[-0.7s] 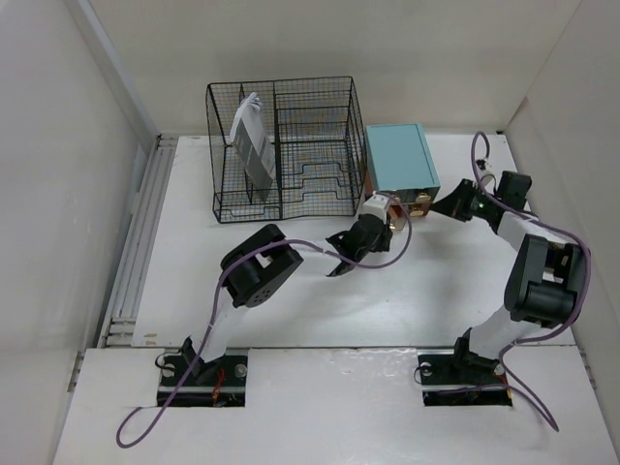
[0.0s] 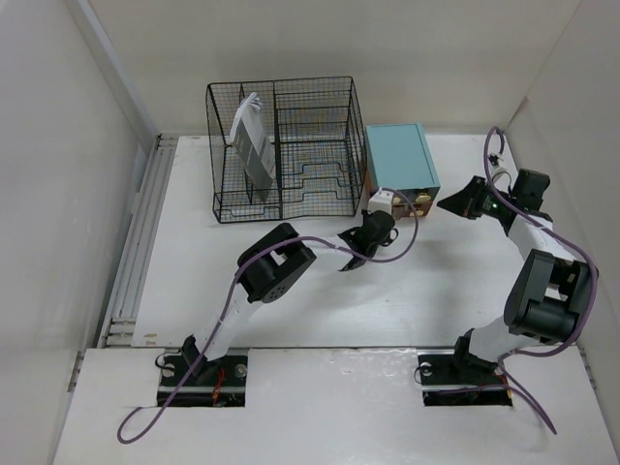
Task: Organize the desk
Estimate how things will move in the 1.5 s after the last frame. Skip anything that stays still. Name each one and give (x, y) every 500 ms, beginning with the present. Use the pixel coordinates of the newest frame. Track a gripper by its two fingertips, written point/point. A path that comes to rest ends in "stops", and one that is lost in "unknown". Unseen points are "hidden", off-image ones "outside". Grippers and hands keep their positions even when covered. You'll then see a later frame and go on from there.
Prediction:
robot's left gripper: (384, 222)/(386, 222) (385, 219)/(387, 219) (383, 220)/(387, 221) (374, 247)/(406, 260)
robot's right gripper: (438, 202)/(438, 202) (439, 202)/(439, 202) (441, 201)/(442, 201) (443, 199)/(451, 198)

